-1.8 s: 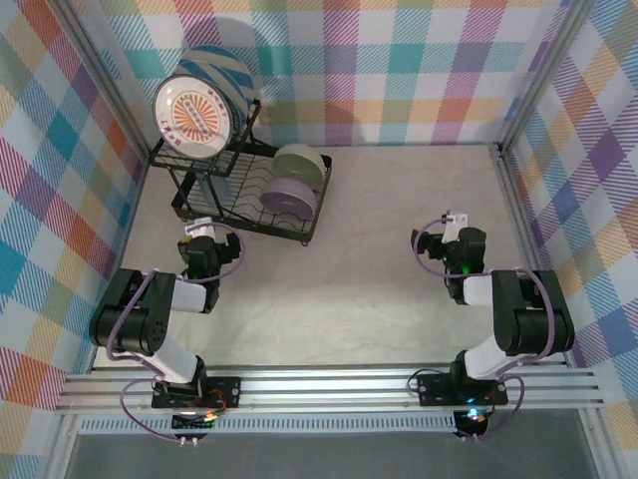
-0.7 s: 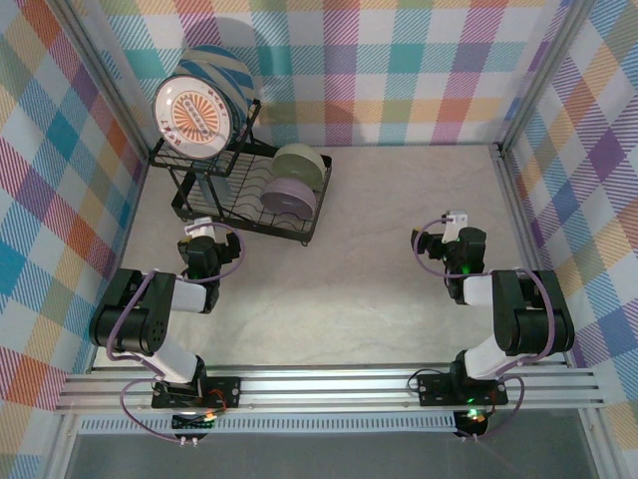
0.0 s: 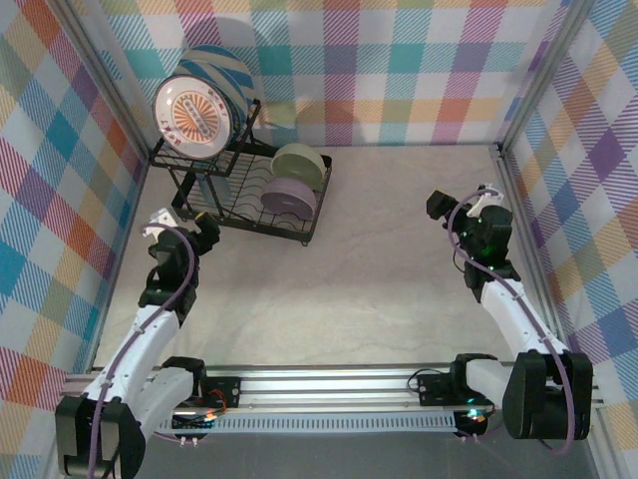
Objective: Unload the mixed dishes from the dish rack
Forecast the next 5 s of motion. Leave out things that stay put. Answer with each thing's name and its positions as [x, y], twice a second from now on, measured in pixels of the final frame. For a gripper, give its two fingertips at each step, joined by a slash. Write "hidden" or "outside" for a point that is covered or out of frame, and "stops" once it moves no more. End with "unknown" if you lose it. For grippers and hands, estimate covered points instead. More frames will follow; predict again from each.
black wire dish rack: [239, 182] [239, 182] [239, 182] [239, 182] [241, 183] [243, 186] [245, 189] [258, 197] [290, 208] [315, 215] [330, 220]
blue and white striped plate: [216, 85] [216, 85] [216, 85] [216, 85] [220, 86] [225, 88] [230, 90] [249, 96] [295, 105] [334, 115] [361, 126]
blue and white striped plate: [208, 99] [208, 99] [208, 99] [208, 99] [211, 100] [216, 101] [220, 103] [237, 108] [279, 114] [315, 122] [339, 132]
white plate with orange sunburst: [192, 117] [192, 117] [192, 117] [192, 117] [194, 118] [197, 119] [200, 121] [213, 125] [249, 126] [281, 129] [302, 135]
white patterned plate: [202, 115] [202, 115] [202, 115] [202, 115] [204, 116] [208, 117] [211, 119] [225, 123] [264, 127] [298, 132] [320, 139]
purple bowl: [288, 200] [288, 200] [288, 200] [288, 200] [289, 202] [291, 206] [292, 211] [300, 222] [316, 239] [327, 253] [331, 265]
green bowl: [298, 167] [298, 167] [298, 167] [298, 167] [300, 170] [302, 175] [305, 180] [317, 192] [342, 212] [360, 232] [370, 249]
light blue cup: [212, 187] [212, 187] [212, 187] [212, 187] [214, 188] [216, 189] [218, 191] [230, 193] [261, 193] [286, 196] [303, 202]
robot's left gripper: [170, 236]/[202, 217] [220, 258]/[249, 236] [255, 249]/[270, 230] [270, 231]/[281, 214] [278, 233]/[281, 228] [280, 232]/[281, 230] [278, 241]/[280, 239] [280, 255]/[283, 254] [289, 267]/[292, 267] [295, 275]/[298, 275] [291, 281]/[294, 282]
robot's right gripper: [436, 193]/[465, 205] [419, 203]/[442, 218] [408, 213]/[432, 225] [405, 223]/[429, 233] [405, 226]/[429, 235] [394, 232]/[417, 238] [388, 235]/[410, 239] [392, 233]/[415, 238] [395, 229]/[420, 236] [398, 224]/[423, 232] [400, 214]/[427, 221]

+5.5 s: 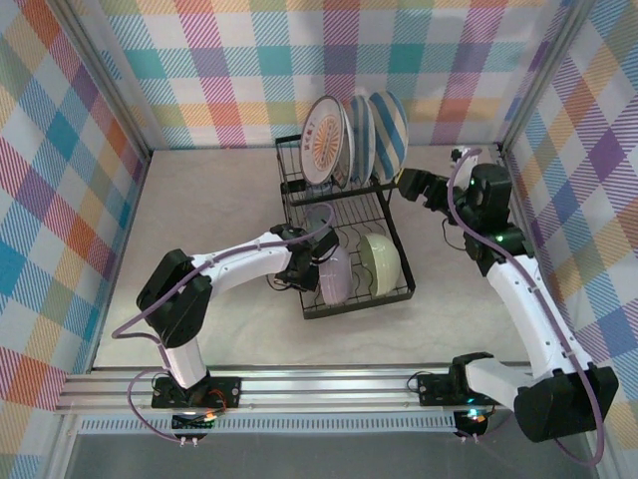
blue and white striped plate: [387, 137] [395, 140] [402, 144] [402, 144] [401, 145] [406, 142] [427, 131] [448, 122] [436, 139] [375, 160] [355, 164]
blue and white striped plate: [362, 141] [369, 144] [375, 147] stops
white plate with orange sunburst: [322, 140] [329, 142] [335, 144] stops
white patterned plate: [341, 146] [347, 148] [353, 151] [353, 151] [353, 151] [353, 151] [353, 151] [353, 151] [353, 151] hidden hidden
robot's left gripper: [298, 285]/[301, 286] [296, 292]/[315, 302] [270, 278]/[304, 292] [255, 260]/[291, 269] [277, 239]/[301, 256] [264, 238]/[290, 256] [265, 238]/[292, 257] [265, 238]/[292, 256] [267, 235]/[295, 247] [274, 202]/[294, 203] [299, 192]/[311, 186]
robot's right gripper: [403, 173]/[432, 180] [410, 150]/[440, 157] [410, 141]/[434, 145] [404, 143]/[422, 144] [405, 143]/[414, 143] [415, 142]/[418, 142] [429, 136]/[431, 136] [469, 131]/[471, 131] [469, 157]/[471, 158] [405, 166]/[406, 166] [392, 164]/[393, 165]

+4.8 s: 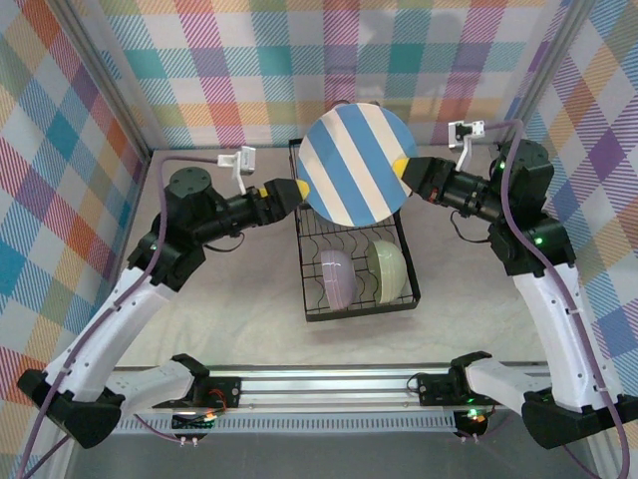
blue and white striped plate: [357, 165] [350, 163] [344, 166] [339, 173] [316, 163] [264, 136] [236, 148] [241, 172] [244, 182] stops
robot's left gripper: [291, 193]/[307, 187] [302, 182]/[307, 178] [303, 177]/[303, 177] [298, 188]/[298, 187] [280, 188]/[280, 188] [232, 151]/[232, 151] [216, 174]/[216, 173] [223, 190]/[223, 189] [226, 193]/[226, 193] [225, 199]/[225, 198] [219, 203]/[224, 177]
robot's right gripper: [396, 165]/[396, 165] [387, 163]/[388, 163] [384, 161]/[385, 162] [381, 166]/[385, 171] [395, 178]/[408, 185] [401, 208]/[420, 205] [390, 211]/[412, 209] [389, 226]/[409, 222] [394, 247]/[412, 238] [395, 253]/[412, 244] [395, 255]/[412, 245]

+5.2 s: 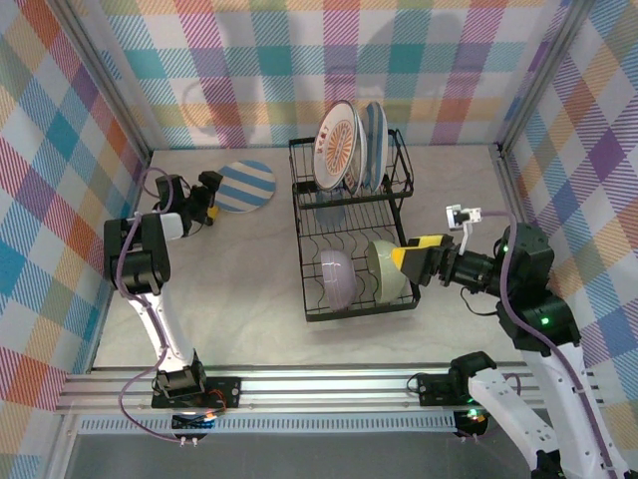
blue and white striped plate: [375, 147] [375, 147] [375, 147] [375, 147] [375, 147] [375, 147] [375, 147] [376, 146] [377, 146] [382, 139] [390, 130]
robot's left gripper: [216, 206]/[222, 180] [194, 211]/[203, 180] [203, 182]/[215, 155] [239, 219]/[251, 210] [243, 225]/[255, 226] stops
robot's right gripper: [392, 251]/[408, 242] [389, 235]/[405, 228] [379, 204]/[398, 202] [381, 171]/[408, 173] [378, 156]/[410, 159] [375, 138]/[405, 141] [371, 143]/[389, 143] [379, 141]/[387, 141] [385, 140]/[389, 140] [390, 140]/[393, 140] [404, 127]/[407, 128]

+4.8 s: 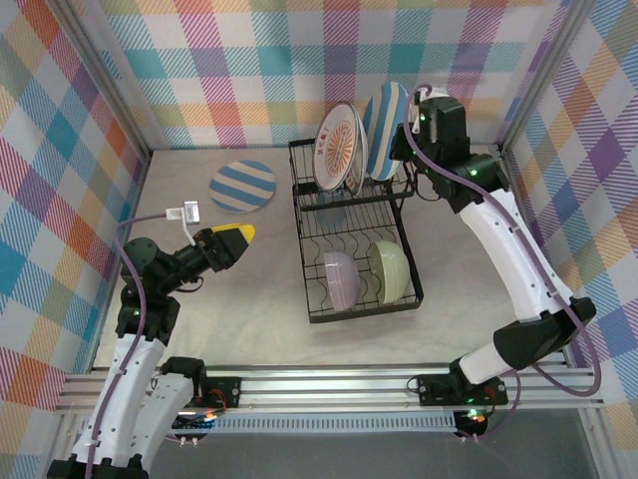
blue and white striped plate: [386, 132] [395, 126] [404, 121] [414, 116] [426, 138] [411, 173] [368, 205] [341, 212] [329, 211] [325, 209] [321, 203]
robot's left gripper: [244, 226]/[254, 228] [244, 226]/[254, 228] [246, 225]/[253, 230] [248, 225]/[252, 232] [248, 224]/[249, 234] [249, 225]/[250, 234] [247, 224]/[250, 230] [249, 223]/[250, 227] [275, 228]/[274, 230] [291, 230]/[293, 230] [291, 227]/[291, 227]
robot's right gripper: [402, 130]/[405, 131] [405, 131]/[407, 131] [413, 126]/[416, 126] [433, 121]/[435, 121] [451, 145]/[454, 146] [443, 182]/[445, 182] [399, 205]/[400, 205] [372, 207]/[373, 207] [363, 203]/[363, 203] [357, 200]/[358, 200] [354, 196]/[355, 197]

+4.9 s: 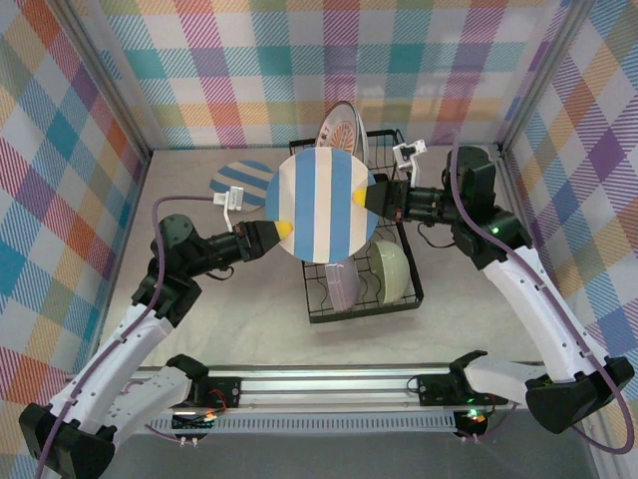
blue and white striped plate: [322, 205] [318, 195] [304, 164] [237, 115] [232, 145] [236, 159] [241, 174] [243, 182] [244, 187] stops
robot's left gripper: [291, 228]/[292, 228] [289, 222]/[289, 222] [276, 192]/[276, 191] [222, 144]/[222, 143] [220, 165]/[220, 164] [228, 187]/[228, 186] [231, 196]/[231, 195] [231, 196]/[231, 194] [231, 206]/[232, 191] [223, 210]/[230, 182] [223, 214]/[231, 186]
robot's right gripper: [354, 197]/[355, 197] [352, 197]/[365, 201] [374, 214]/[391, 209] [382, 233]/[402, 224] [387, 247]/[406, 236] [392, 260]/[411, 249] [391, 266]/[411, 257] stops

